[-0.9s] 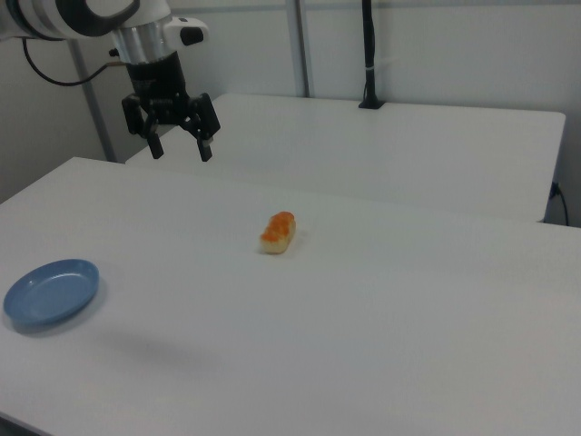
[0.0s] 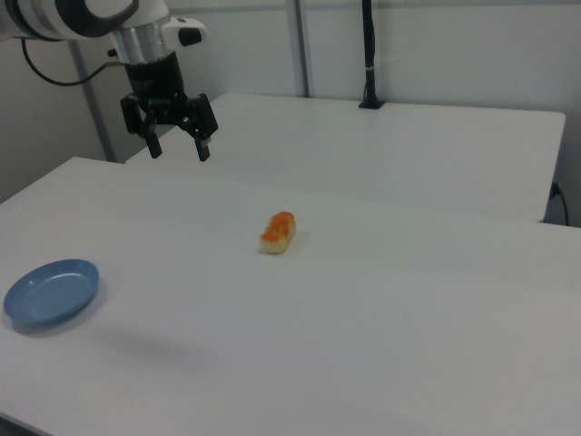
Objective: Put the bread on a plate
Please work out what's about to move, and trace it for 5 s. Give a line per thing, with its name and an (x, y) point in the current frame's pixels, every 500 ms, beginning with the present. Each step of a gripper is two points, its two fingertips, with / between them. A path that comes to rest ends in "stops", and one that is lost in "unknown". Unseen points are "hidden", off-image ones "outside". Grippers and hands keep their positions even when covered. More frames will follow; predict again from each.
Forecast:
orange-topped bread roll: (278, 233) (278, 233) (278, 233) (278, 233) (278, 233) (278, 233) (278, 233) (279, 233) (280, 233) (269, 211) (209, 198)
gripper: (205, 159)/(161, 157) (216, 157)/(174, 156) (224, 164)/(182, 163) (251, 194)/(212, 192) (269, 203)/(233, 204) (284, 216)/(251, 216) (295, 226)/(264, 225) (295, 232)/(265, 231) (289, 239)/(270, 239) (280, 227)/(273, 226) (217, 196)/(209, 196)

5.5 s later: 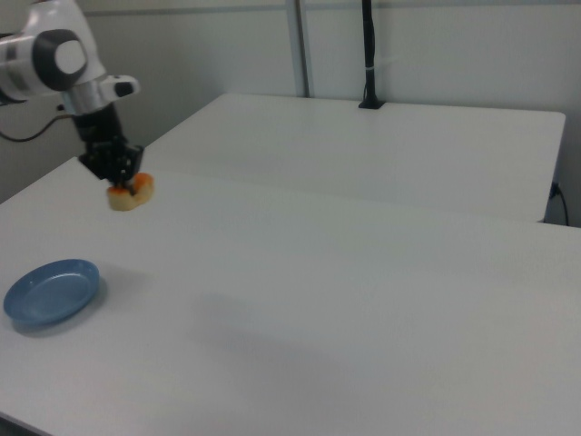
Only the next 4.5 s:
orange-topped bread roll: (131, 192) (77, 223) (53, 247) (50, 267) (47, 285) (48, 288) stops
gripper: (131, 197)/(126, 197) (57, 234)/(52, 234) (58, 249)/(54, 248) (41, 277)/(38, 276) (50, 285)/(37, 283) (57, 283)/(33, 279) (104, 219)/(76, 220) (186, 165)/(151, 167) (217, 153)/(180, 149) (224, 146)/(185, 139)

